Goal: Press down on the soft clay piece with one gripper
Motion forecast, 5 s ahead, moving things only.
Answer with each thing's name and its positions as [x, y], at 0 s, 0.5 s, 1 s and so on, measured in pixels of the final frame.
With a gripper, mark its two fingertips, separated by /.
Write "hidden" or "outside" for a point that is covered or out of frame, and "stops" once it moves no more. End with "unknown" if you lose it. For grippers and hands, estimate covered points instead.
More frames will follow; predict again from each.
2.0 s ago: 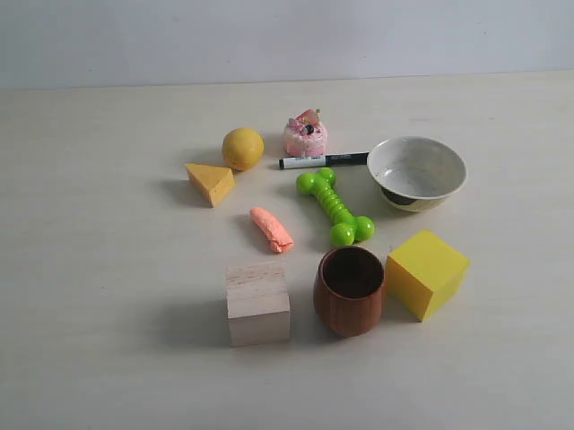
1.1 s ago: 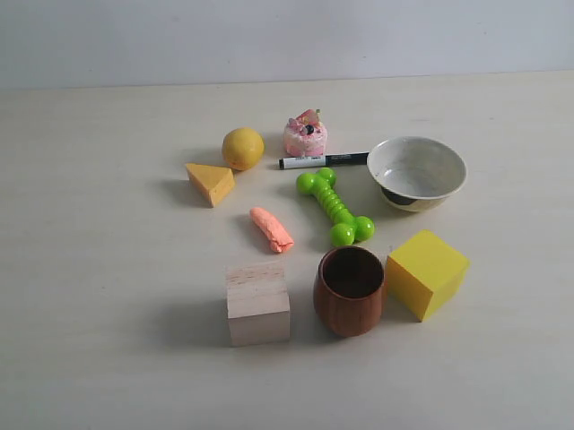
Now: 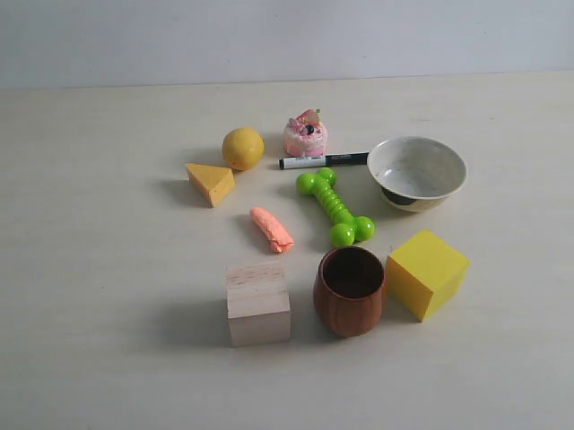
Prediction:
robot's right gripper: outside outside outside [437, 43]/[438, 44] [339, 102]/[339, 102] [295, 138]/[295, 138] [272, 160]/[273, 160] [274, 190]/[275, 190] [263, 202]/[263, 202] [268, 224]/[268, 224] [267, 227]/[268, 227]

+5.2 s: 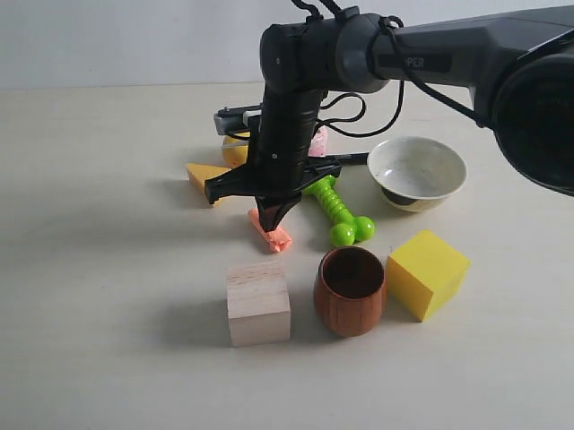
robot's right gripper: [268, 227]/[268, 227] [264, 232]/[264, 232] [266, 231]/[266, 231] [268, 237]/[269, 237] [269, 239]/[269, 239] [269, 240]/[269, 240] [269, 241]/[269, 241] [268, 242]/[268, 242] [267, 243]/[267, 243] [269, 236]/[269, 236] [268, 227]/[268, 227]

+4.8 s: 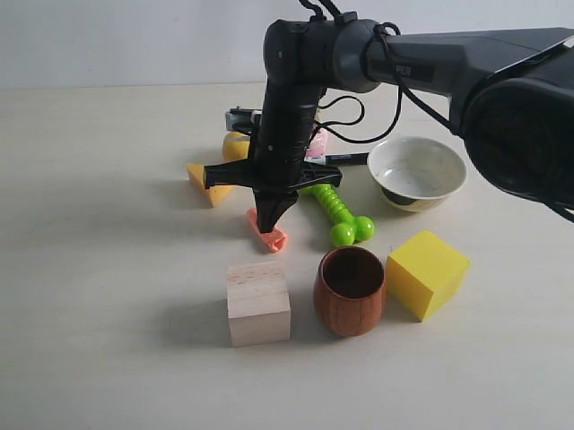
salmon pink clay piece: [267, 230] [274, 222] [278, 216] stops
robot's right gripper: [267, 229]/[268, 229] [274, 215]/[274, 215] [280, 207]/[280, 207] [276, 205]/[277, 205] [274, 177]/[274, 177] [299, 150]/[300, 150] [340, 110]/[340, 110] [476, 54]/[477, 54] outside outside outside

